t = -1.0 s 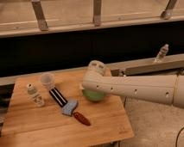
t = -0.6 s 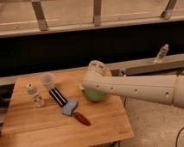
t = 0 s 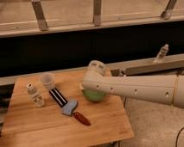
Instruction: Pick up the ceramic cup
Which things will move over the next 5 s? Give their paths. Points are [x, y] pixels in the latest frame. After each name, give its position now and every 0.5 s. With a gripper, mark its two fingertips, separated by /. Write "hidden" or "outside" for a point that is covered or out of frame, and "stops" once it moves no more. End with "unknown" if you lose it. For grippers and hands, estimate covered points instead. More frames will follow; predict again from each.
robot's right gripper: [81, 87]/[101, 85] [81, 87]/[101, 85] [81, 87]/[101, 85] [78, 84]/[97, 80] [61, 79]/[80, 72] [61, 79]/[80, 72] [61, 79]/[80, 72] [56, 76]/[74, 67] [38, 71]/[54, 58] [34, 70]/[48, 57] [46, 75]/[59, 62]

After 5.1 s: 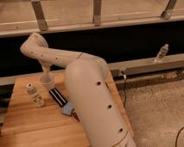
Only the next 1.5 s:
translucent white cup: [47, 81] [47, 81] [49, 81] [51, 81]
robot's right gripper: [48, 75]/[61, 63] [46, 78]/[59, 66] [49, 82]/[61, 71] [55, 79]/[59, 75]

